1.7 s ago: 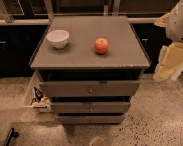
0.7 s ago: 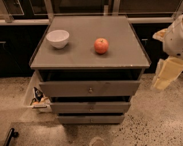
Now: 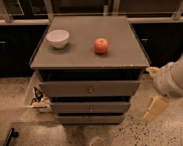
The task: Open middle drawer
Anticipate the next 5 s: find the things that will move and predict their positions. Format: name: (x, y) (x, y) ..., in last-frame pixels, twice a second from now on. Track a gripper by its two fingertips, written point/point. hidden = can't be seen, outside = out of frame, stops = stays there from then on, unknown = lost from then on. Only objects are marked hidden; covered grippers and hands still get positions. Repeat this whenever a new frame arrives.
robot gripper: (146, 69)/(145, 121) (141, 77)/(141, 127) (135, 85)/(136, 133) (129, 90)/(133, 135) (122, 89)/(132, 130) (123, 91)/(132, 129) (121, 93)/(129, 130) (117, 97)/(123, 131) (113, 99)/(118, 129) (111, 99)/(115, 127) (110, 98)/(114, 127)

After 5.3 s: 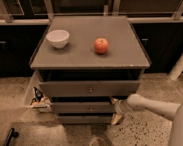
gray drawer with metal knob: (90, 105) (90, 105) (90, 105) (90, 106) (90, 106) (90, 107) (90, 106) (90, 107) (90, 109) stops
robot gripper: (109, 97)/(112, 125) (111, 96)/(112, 122) (110, 97)/(110, 117) (108, 99)/(108, 113) (108, 101)/(108, 113) (109, 102)/(108, 112) (109, 100)/(108, 110) (111, 102)/(110, 112) (112, 106)/(112, 115) (113, 107)/(112, 117) (113, 107)/(112, 117)

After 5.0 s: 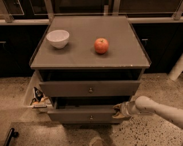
gray drawer with metal knob: (90, 109) (90, 109) (90, 109) (90, 110) (90, 111) (90, 111) (90, 111) (90, 112) (90, 112) stops
robot gripper: (113, 107)/(112, 117) (114, 104)/(114, 120) (114, 106)/(114, 121) (115, 108)/(114, 120) (115, 110)/(114, 120) (115, 111)/(115, 121) (115, 110)/(114, 120) (116, 110)/(116, 124) (116, 112)/(116, 123) (117, 114)/(116, 123) (117, 115)/(116, 124)

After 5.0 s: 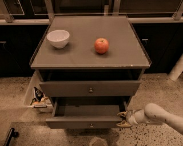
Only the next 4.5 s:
robot gripper: (117, 115)/(116, 124) (117, 114)/(117, 126) (117, 114)/(116, 125) (117, 116)/(117, 126) (118, 117)/(117, 127) (118, 119)/(118, 129) (118, 118)/(118, 128) (119, 115)/(122, 135) (121, 112)/(126, 141) (122, 110)/(129, 145)

